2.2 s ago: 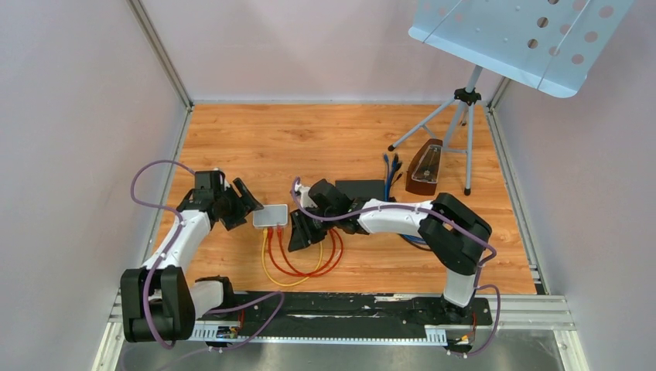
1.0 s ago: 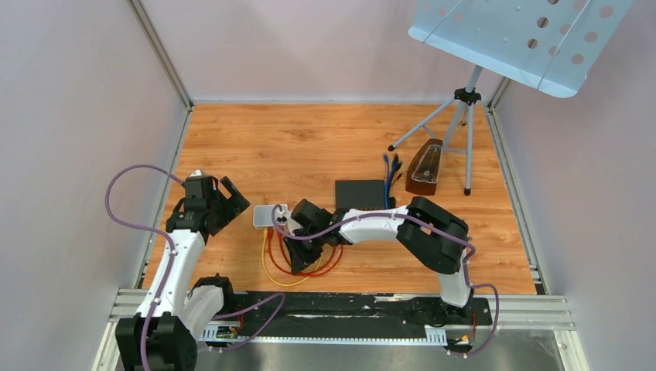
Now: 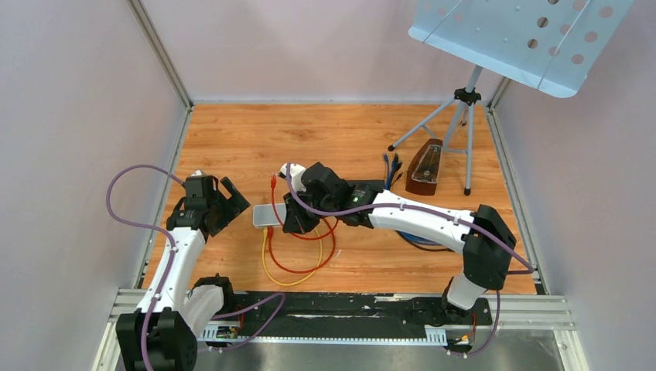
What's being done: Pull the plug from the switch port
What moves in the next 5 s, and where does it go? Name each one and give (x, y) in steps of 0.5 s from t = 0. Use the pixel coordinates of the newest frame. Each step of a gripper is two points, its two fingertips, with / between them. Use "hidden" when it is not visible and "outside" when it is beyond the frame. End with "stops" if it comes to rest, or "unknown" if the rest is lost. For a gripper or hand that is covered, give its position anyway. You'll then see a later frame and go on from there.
red ethernet cable: (304, 210) (303, 175) (309, 169) (309, 177) stops
robot's left gripper: (226, 222)/(247, 204) (227, 221)/(248, 202) (228, 220)/(249, 201) (234, 219)/(254, 202) (244, 223)/(260, 211) (251, 219)/(263, 209) stops
robot's right gripper: (285, 230)/(286, 229) (283, 192)/(284, 192) (289, 181)/(290, 180) (294, 194)/(300, 194) (277, 225)/(283, 227) (277, 227)/(283, 230) (273, 224)/(280, 227) (274, 221)/(279, 225) stops

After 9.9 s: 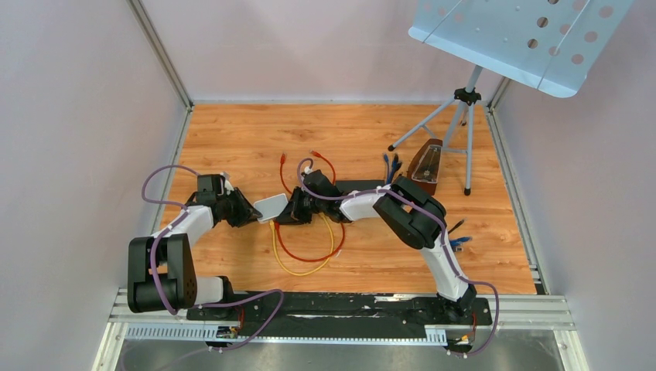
red ethernet cable: (310, 232) (312, 236) (313, 239) (315, 242) (315, 242) (310, 219) (306, 193) (305, 155) (308, 166) stops
robot's left gripper: (258, 218)/(261, 215) (258, 218)/(261, 215) (259, 218)/(263, 215) (248, 217)/(261, 206) (230, 218)/(247, 204) (225, 223)/(246, 206) (224, 224)/(245, 206) (227, 223)/(249, 205) (233, 221)/(253, 203) (242, 218)/(259, 204) (253, 217)/(266, 208)
robot's right gripper: (277, 221)/(278, 222) (277, 222)/(278, 222) (279, 237)/(280, 237) (288, 248)/(297, 244) (293, 274)/(301, 267) (298, 263)/(299, 262) (281, 206)/(283, 205) (277, 159)/(278, 158) (286, 176)/(289, 174) (292, 195)/(301, 193) (284, 219)/(290, 223)

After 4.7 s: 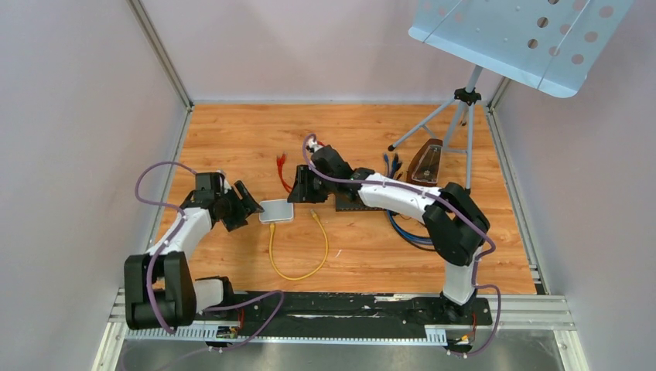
robot's left gripper: (247, 221)/(262, 209) (256, 217)/(268, 208) (260, 216)/(267, 210) stops
robot's right gripper: (289, 201)/(299, 201) (280, 221)/(286, 225) (277, 221)/(283, 226) stops

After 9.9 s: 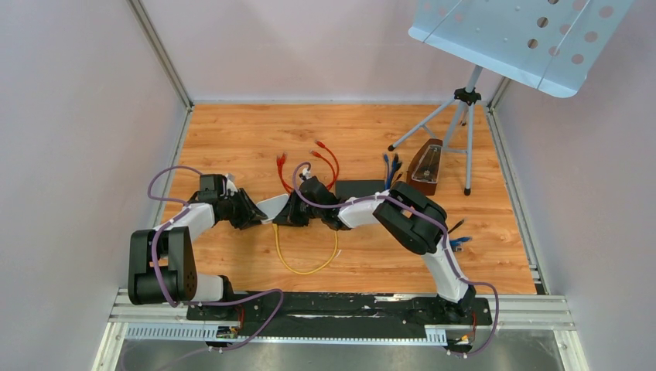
yellow ethernet cable: (305, 242) (304, 243) (303, 247) (304, 248) (304, 248) (305, 245) (306, 226) (305, 201) (304, 178) (306, 169) (308, 160)
robot's left gripper: (261, 221)/(267, 216) (261, 221)/(267, 217) (261, 222)/(267, 217) (251, 218)/(264, 207) (219, 227)/(238, 208) (204, 240)/(224, 216) (204, 241)/(224, 217) (209, 236)/(229, 213) (217, 230)/(237, 208) (223, 227)/(244, 207) (226, 225)/(247, 206)
robot's right gripper: (275, 222)/(276, 222) (274, 225)/(275, 225) (271, 231)/(272, 231) (272, 228)/(280, 228) (275, 248)/(284, 244) (275, 248)/(284, 243) (283, 247)/(284, 246) (286, 219)/(288, 218) (283, 166)/(285, 165) (293, 119)/(294, 118) (288, 161)/(289, 161)

